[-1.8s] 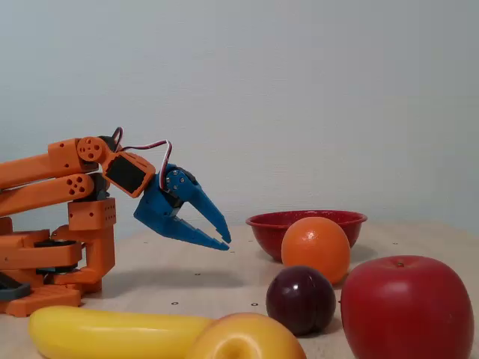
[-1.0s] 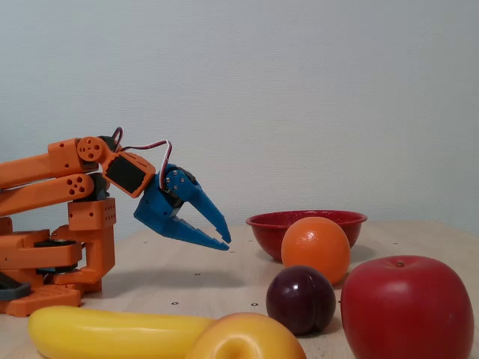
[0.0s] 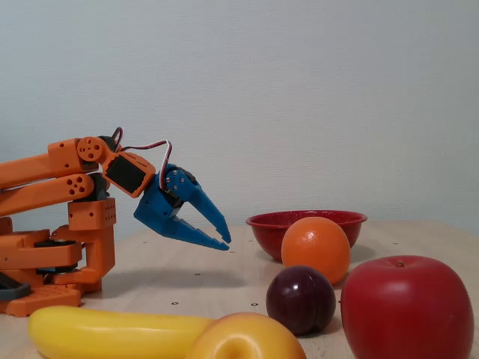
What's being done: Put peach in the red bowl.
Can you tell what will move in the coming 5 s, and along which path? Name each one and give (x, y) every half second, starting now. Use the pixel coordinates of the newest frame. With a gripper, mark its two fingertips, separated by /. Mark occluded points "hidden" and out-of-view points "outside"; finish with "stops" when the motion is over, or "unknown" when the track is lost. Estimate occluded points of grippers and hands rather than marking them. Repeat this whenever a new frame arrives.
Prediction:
gripper: (219, 279)/(219, 279) (219, 279)/(219, 279) (219, 279)/(219, 279) (217, 281)/(217, 281) (208, 281)/(208, 281) (220, 235)/(220, 235) (230, 220)/(230, 220) (247, 197)/(247, 197) (230, 221)/(230, 221) (214, 215)/(248, 201) (223, 205)/(252, 190)

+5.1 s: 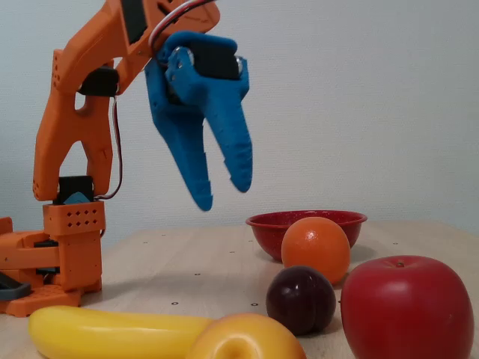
gripper: (217, 211)/(245, 197) (218, 243)/(233, 243) (227, 283)/(235, 306) (242, 304)/(296, 322) (234, 306)/(232, 339) (231, 337)/outside (248, 352)/outside outside outside outside outside

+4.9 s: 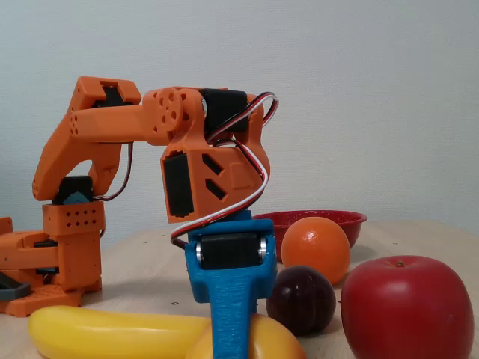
yellow-orange peach: (245, 358) (249, 358) (251, 358) (254, 358) (237, 355) (229, 302) (248, 222) (289, 172) (311, 161) (327, 157) (326, 161)
gripper: outside outside outside outside outside (221, 333)/outside (243, 256)/(274, 249) (273, 210)/(325, 174) (327, 196)/(390, 154) (340, 187)/(396, 149) (312, 172)/(358, 141)

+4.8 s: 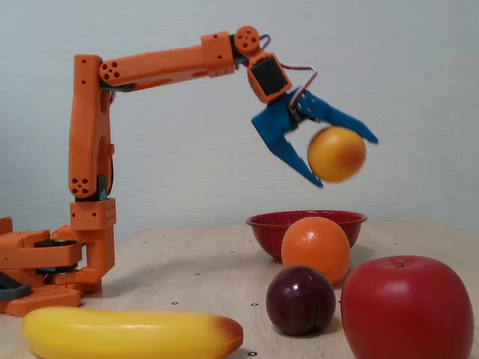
yellow-orange peach: (337, 154) (310, 171) (289, 191) (291, 218) (293, 229) (295, 230) (300, 230) (307, 229) (312, 229) stops
gripper: (324, 183)/(375, 151) (293, 174)/(335, 148) (271, 217)/(311, 204) (279, 236)/(313, 224) (280, 253)/(311, 241) (279, 249)/(317, 234) (281, 207)/(320, 190) (290, 188)/(291, 188) (282, 160)/(282, 160) (248, 156)/(248, 156) (215, 175)/(215, 175)

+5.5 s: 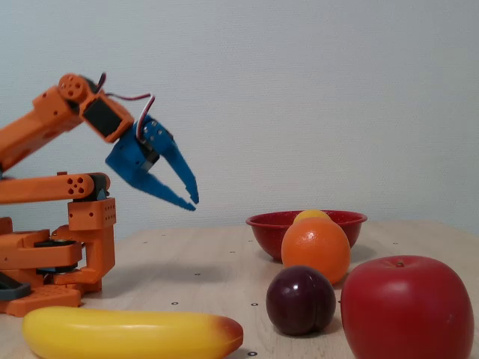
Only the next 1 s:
gripper: (196, 211)/(196, 211) (204, 252)/(204, 252) (214, 284)/(214, 284)

